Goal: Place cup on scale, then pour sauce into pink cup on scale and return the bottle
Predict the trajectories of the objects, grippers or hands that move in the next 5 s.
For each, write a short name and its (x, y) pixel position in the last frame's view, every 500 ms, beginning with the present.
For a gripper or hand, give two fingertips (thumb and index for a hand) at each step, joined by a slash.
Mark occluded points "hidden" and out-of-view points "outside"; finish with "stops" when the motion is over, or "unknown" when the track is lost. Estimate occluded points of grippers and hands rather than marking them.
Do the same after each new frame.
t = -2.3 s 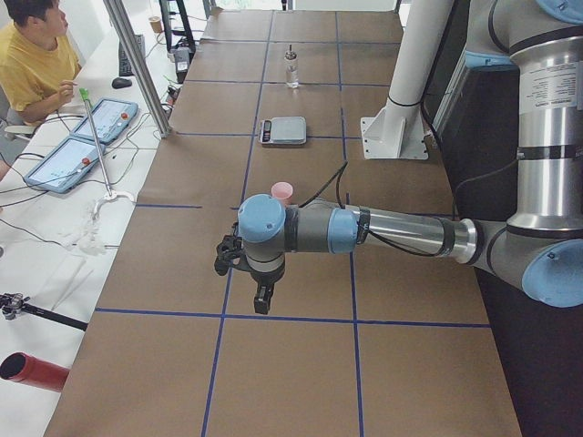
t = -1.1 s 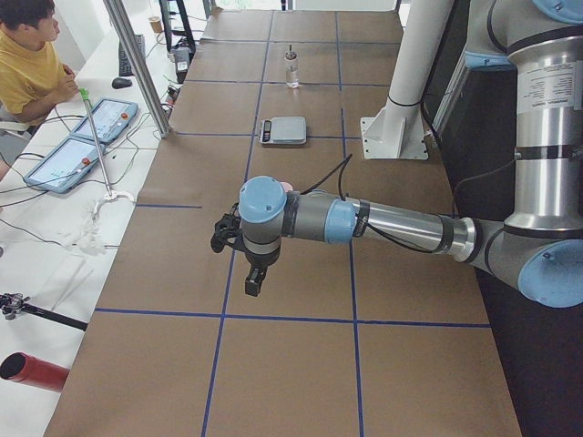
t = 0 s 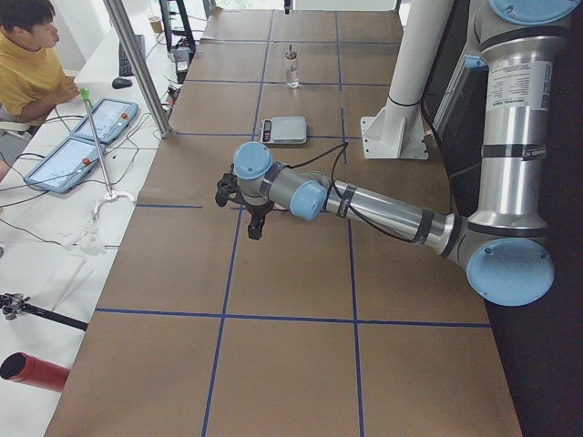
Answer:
pink cup: (282, 196) (282, 196) (282, 196) (282, 196) (282, 196) (278, 184) (272, 168) (266, 153) (279, 122) (283, 115) (283, 118)
robot's left gripper: (260, 233)/(268, 206) (274, 206)/(278, 184) (276, 205)/(279, 184) (276, 209)/(279, 188) (280, 211)/(283, 190) (282, 211)/(285, 195) (280, 201)/(280, 200) (269, 165)/(269, 164) (282, 125)/(282, 124) stops

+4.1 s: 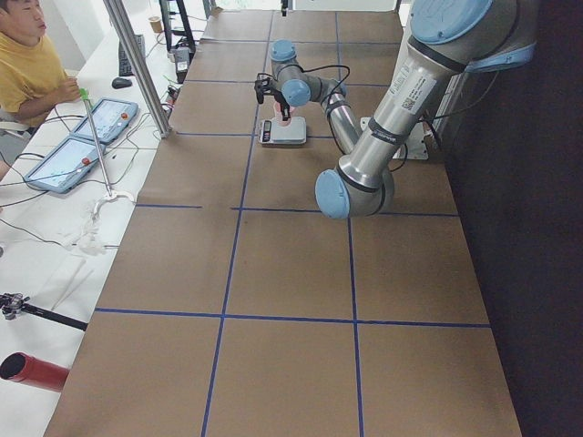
hand on the left: (75, 79)/(78, 86) (75, 80)/(78, 86) (75, 80)/(78, 86) (75, 80)/(78, 86) (75, 80)/(78, 86) (74, 80)/(78, 86) (74, 80)/(78, 86) (73, 80)/(78, 86) (73, 74)/(78, 80) (74, 65)/(80, 69) (75, 61)/(81, 65)
robot's left gripper: (286, 121)/(286, 120) (286, 121)/(286, 120) (286, 124)/(286, 124) (287, 126)/(286, 123) (285, 120)/(284, 105) (283, 115)/(281, 97) (281, 115)/(280, 97) (281, 116)/(279, 98) (280, 117)/(279, 99) (276, 119)/(275, 101) (272, 121)/(271, 103)
robot's right gripper: (287, 18)/(285, 14) (286, 22)/(286, 19) (286, 25)/(286, 22) (286, 25)/(286, 22) (288, 28)/(287, 25) (299, 36)/(296, 34) (309, 48)/(306, 46) (312, 61)/(309, 56) (310, 70)/(308, 64) (303, 73)/(303, 65) (298, 69)/(298, 60)

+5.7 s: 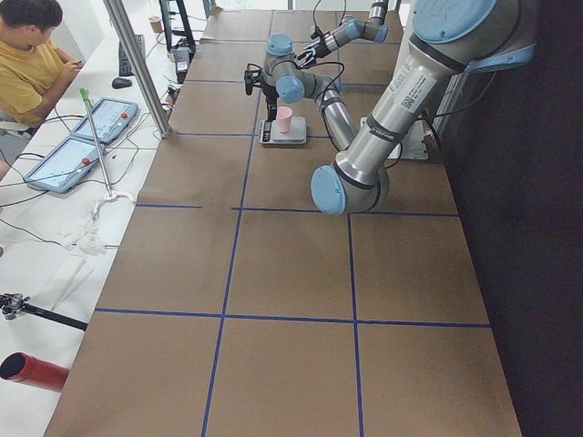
hand on the left: (76, 62)/(82, 65) (76, 62)/(82, 64) (76, 61)/(82, 64) (76, 61)/(82, 64) (76, 61)/(82, 64) (76, 61)/(82, 64) (76, 65)/(81, 67) (75, 74)/(78, 75) (70, 83)/(74, 83) stops
hand on the right: (73, 62)/(78, 66) (73, 62)/(78, 65) (73, 61)/(78, 65) (73, 61)/(78, 65) (73, 61)/(78, 65) (73, 61)/(78, 65) (73, 65)/(77, 69) (72, 72)/(74, 77) stops
robot's right gripper: (298, 70)/(299, 60) (298, 73)/(299, 63) (298, 75)/(298, 65) (296, 76)/(297, 66) (295, 76)/(296, 66) (295, 77)/(295, 67) (291, 79)/(292, 69) (289, 79)/(290, 69) (285, 76)/(286, 69) (280, 76)/(280, 67) (281, 78)/(280, 68)

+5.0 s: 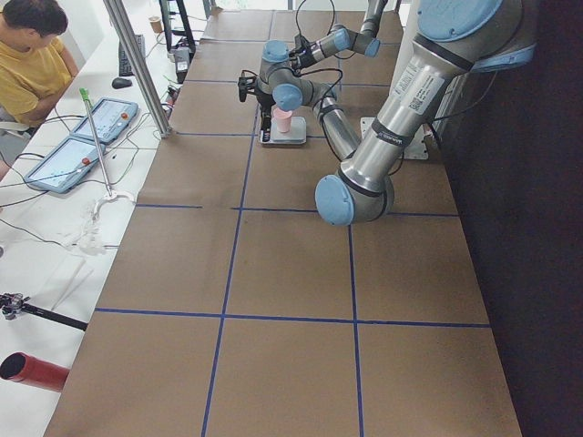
clear glass sauce bottle: (289, 63) (287, 65) (285, 69) (282, 73) hidden hidden hidden hidden hidden hidden hidden
hand on the left: (70, 80)/(75, 79) (75, 71)/(80, 70) (78, 66)/(82, 66) (78, 66)/(83, 66) (78, 66)/(83, 66) (77, 66)/(82, 66) (77, 66)/(82, 66) (77, 67)/(82, 66) (77, 67)/(83, 66) (77, 67)/(82, 65) (71, 64)/(74, 59)
hand on the right: (73, 73)/(74, 78) (78, 65)/(80, 71) (81, 61)/(84, 67) (82, 60)/(85, 66) (81, 61)/(84, 66) (80, 62)/(82, 67) (78, 63)/(81, 67) (79, 62)/(83, 66) (80, 60)/(84, 65) (78, 58)/(83, 62) (60, 49)/(63, 47)
robot's left gripper: (264, 130)/(263, 111) (256, 137)/(258, 118) (240, 155)/(246, 135) stops
robot's right gripper: (281, 78)/(280, 68) (279, 84)/(277, 72) (280, 85)/(277, 71) (279, 84)/(275, 70) (277, 88)/(273, 74) (274, 88)/(270, 75) (274, 88)/(270, 76) (274, 87)/(270, 77) (273, 84)/(269, 75) (273, 83)/(268, 74) (272, 80)/(268, 70)

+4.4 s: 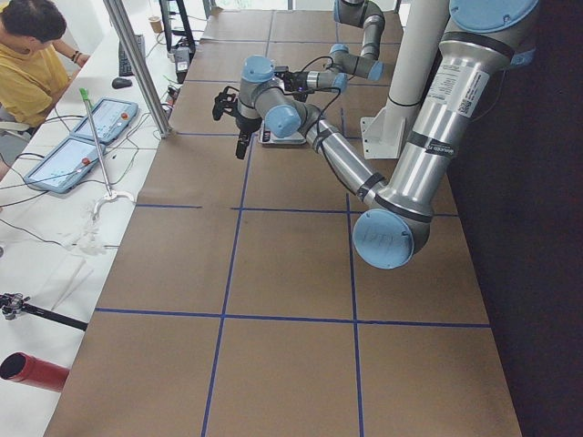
hand on the left: (77, 67)/(83, 66) (72, 64)/(75, 60) (67, 62)/(69, 56) (66, 62)/(67, 56) (65, 63)/(65, 57) (63, 63)/(63, 58) (62, 63)/(61, 59) stops
hand on the right: (80, 59)/(86, 64) (62, 50)/(65, 49) (49, 45)/(51, 39) (46, 47)/(49, 42) (44, 50)/(47, 44) (42, 52)/(46, 46) (40, 52)/(45, 47) stops
robot's right gripper: (273, 83)/(268, 74) (272, 80)/(268, 71) (272, 77)/(268, 65) (274, 84)/(271, 69) (277, 88)/(276, 75) (277, 85)/(278, 75) (275, 75)/(277, 67) (276, 74)/(278, 66) (276, 76)/(279, 68) stops

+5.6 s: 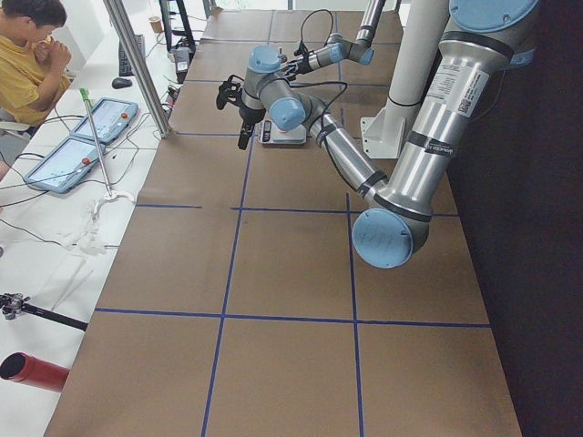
hand on the left: (53, 45)/(49, 39) (53, 46)/(49, 41) (53, 48)/(49, 43) (48, 47)/(46, 41) (38, 41)/(39, 33) (28, 35)/(31, 25) (42, 52)/(46, 44) (61, 72)/(64, 68) (66, 75)/(70, 73) (68, 76)/(73, 76) (70, 77)/(77, 79)
hand on the right: (38, 48)/(43, 42) (39, 50)/(44, 43) (40, 52)/(44, 45) (43, 56)/(47, 51) (51, 63)/(52, 65) (58, 71)/(57, 78) (63, 72)/(63, 80) (68, 73)/(70, 79) outside outside outside
robot's left gripper: (243, 149)/(250, 128) (243, 149)/(250, 129) (243, 150)/(250, 129) (243, 150)/(250, 129) (242, 150)/(250, 129) (242, 150)/(250, 129) (243, 153)/(250, 133) (244, 167)/(252, 147) (220, 207)/(234, 187) (198, 277)/(215, 251) (229, 300)/(239, 269)
robot's right gripper: (279, 80)/(281, 72) (280, 80)/(282, 73) (281, 81)/(284, 70) (288, 79)/(290, 68) (299, 77)/(300, 67) (306, 71)/(306, 61) (302, 63)/(302, 52) (290, 47)/(288, 38) (273, 25)/(271, 17) outside outside

